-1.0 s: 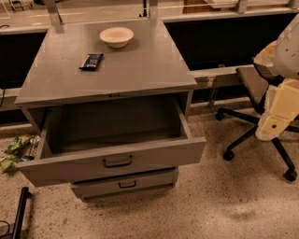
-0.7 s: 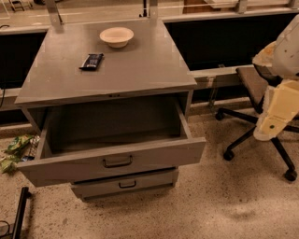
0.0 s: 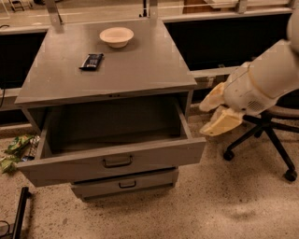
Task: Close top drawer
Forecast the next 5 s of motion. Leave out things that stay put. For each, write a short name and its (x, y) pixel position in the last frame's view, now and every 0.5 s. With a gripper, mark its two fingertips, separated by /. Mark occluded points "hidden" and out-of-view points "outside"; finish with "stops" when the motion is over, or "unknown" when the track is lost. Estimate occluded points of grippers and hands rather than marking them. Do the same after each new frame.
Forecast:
grey drawer with black handle: (114, 139) (114, 139) (114, 139) (114, 139) (114, 139) (114, 139) (114, 139) (113, 138) (113, 134) (113, 129) (113, 124)
robot gripper with yellow fingers: (201, 108)/(202, 132) (180, 130)/(181, 134) (172, 144)/(173, 148) (167, 154)/(168, 158) (164, 158)/(165, 162) (165, 164)/(165, 168) (166, 164)/(167, 167) (168, 159)/(169, 163) (172, 151)/(173, 155) (175, 145)/(176, 149) (175, 139)/(175, 143)

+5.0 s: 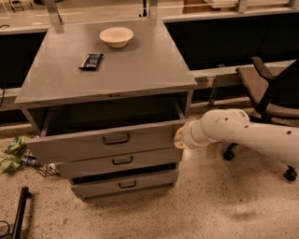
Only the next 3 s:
grey drawer with black handle: (113, 124) (113, 121) (112, 119) (112, 117) stops
robot gripper with yellow fingers: (175, 139)/(175, 143) (173, 135)/(174, 138) (173, 130)/(174, 134) (174, 127)/(174, 131) (172, 127)/(172, 131) (168, 128)/(168, 132) (158, 129)/(159, 134)

